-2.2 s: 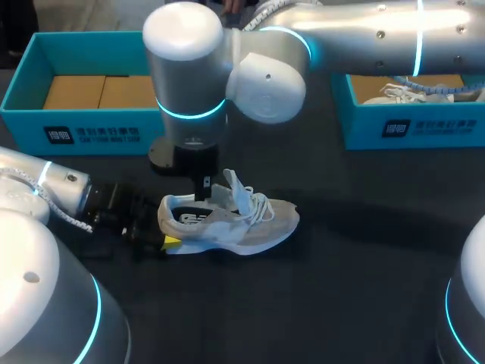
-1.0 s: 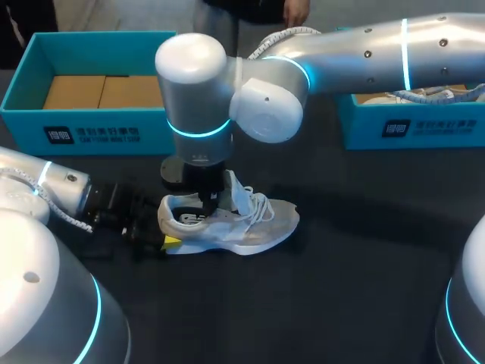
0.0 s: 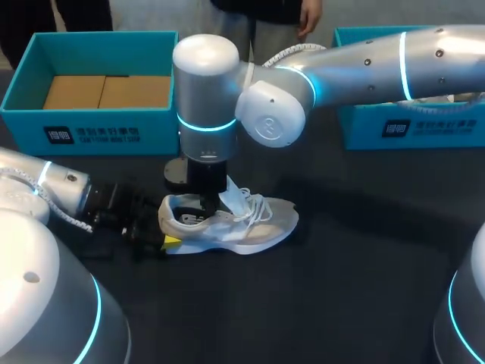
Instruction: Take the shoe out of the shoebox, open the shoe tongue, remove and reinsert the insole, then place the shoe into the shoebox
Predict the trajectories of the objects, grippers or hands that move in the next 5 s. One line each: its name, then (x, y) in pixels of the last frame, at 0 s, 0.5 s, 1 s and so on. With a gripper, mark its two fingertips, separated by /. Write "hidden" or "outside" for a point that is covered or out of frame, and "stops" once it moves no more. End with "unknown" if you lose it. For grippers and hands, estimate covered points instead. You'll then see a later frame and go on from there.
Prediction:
black insole with white logo: (227, 224) (227, 225) (227, 224) (229, 217) (222, 212) (215, 207) (209, 203) (205, 204) (201, 203) stops
robot's right gripper: (211, 229)/(211, 214) (211, 227)/(211, 226) (213, 224)/(213, 224) (225, 211)/(225, 211) (221, 201)/(221, 200) (209, 192)/(209, 192) (193, 186)/(193, 185) (189, 188)/(189, 188) (188, 191)/(182, 185) (199, 194)/(190, 186) (198, 190)/(192, 184)

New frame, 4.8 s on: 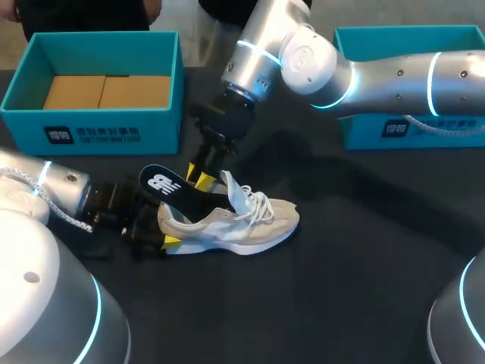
black insole with white logo: (200, 203) (200, 203) (199, 203) (198, 200) (196, 196) (191, 184) (191, 183) (188, 170) (186, 141) (192, 111) (200, 104)
robot's right gripper: (199, 189)/(192, 183) (196, 192)/(191, 187) (189, 198)/(185, 193) (185, 197)/(185, 196) (182, 184)/(182, 184) (179, 171)/(178, 171) (179, 172)/(179, 171) (177, 157)/(177, 157) (174, 126)/(174, 125) (182, 94)/(182, 94) (190, 85)/(191, 85)

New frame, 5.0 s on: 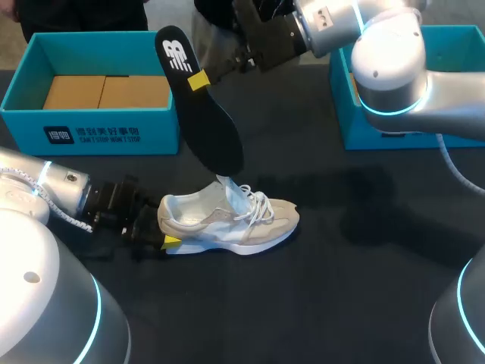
black insole with white logo: (200, 104) (201, 102) (229, 108) (256, 113) (272, 120) (283, 130) (293, 138) (302, 143) (305, 147) stops
robot's right gripper: (190, 85)/(191, 85) (191, 83)/(191, 83) (225, 80)/(225, 80) (252, 88)/(252, 88) (267, 96)/(268, 96) (277, 106)/(277, 106) (290, 117)/(290, 116) (298, 123)/(298, 123) stops

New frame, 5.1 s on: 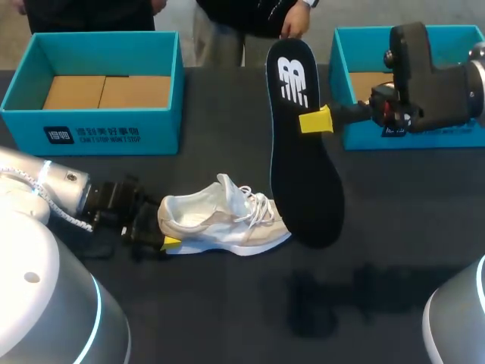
robot's left gripper: (183, 212)/(180, 242) (178, 210)/(176, 241) (175, 208)/(173, 239) (175, 208)/(173, 239) (175, 208)/(173, 239) (176, 208)/(175, 241) (174, 205)/(173, 238) (169, 202)/(165, 235) (162, 193)/(160, 227) (164, 188)/(162, 223) (164, 188)/(162, 223)

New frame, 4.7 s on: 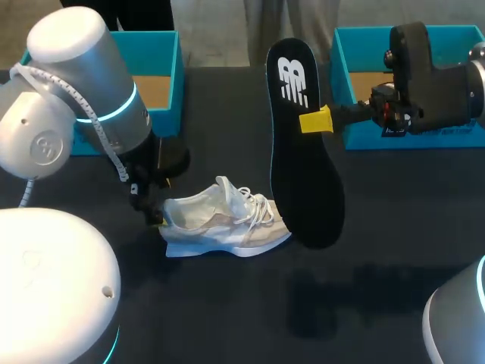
white and beige sneaker: (227, 223) (227, 223) (227, 223) (227, 223) (227, 223) (227, 223) (227, 223) (227, 223) (227, 223) (226, 221) (214, 214)
robot's left gripper: (164, 188)/(162, 223) (164, 188)/(162, 223) (164, 188)/(162, 223) (165, 189)/(163, 224) (174, 182)/(172, 217) (195, 178)/(193, 211) (209, 178)/(207, 208) (212, 185)/(210, 214) (213, 193)/(212, 213) (214, 204)/(214, 205) (207, 195)/(206, 196)

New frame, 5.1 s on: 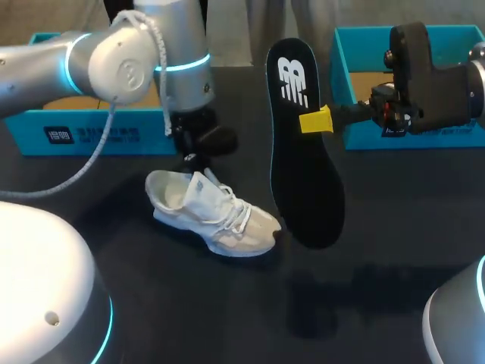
white and beige sneaker: (212, 213) (217, 205) (228, 200) (252, 195) (256, 197) (260, 200) stops
black insole with white logo: (305, 147) (305, 147) (305, 147) (305, 147) (305, 147) (305, 147) (305, 147) (305, 147) (306, 145) (315, 124) (338, 101)
robot's left gripper: (207, 194)/(206, 195) (218, 185)/(216, 185) (238, 183)/(236, 183) (264, 181)/(262, 181) (274, 187)/(272, 187) (291, 182)/(270, 178) (299, 155)/(260, 153) (284, 136)/(241, 138) (282, 134)/(239, 142) (274, 111)/(234, 129) (265, 96)/(232, 125)
robot's right gripper: (301, 125)/(300, 125) (301, 125)/(300, 125) (301, 125)/(300, 125) (301, 125)/(300, 125) (301, 125)/(301, 125) (301, 125)/(301, 125) (301, 125)/(301, 125) (301, 125)/(300, 125) (301, 125)/(301, 125) (313, 97)/(313, 97) (341, 70)/(341, 70)

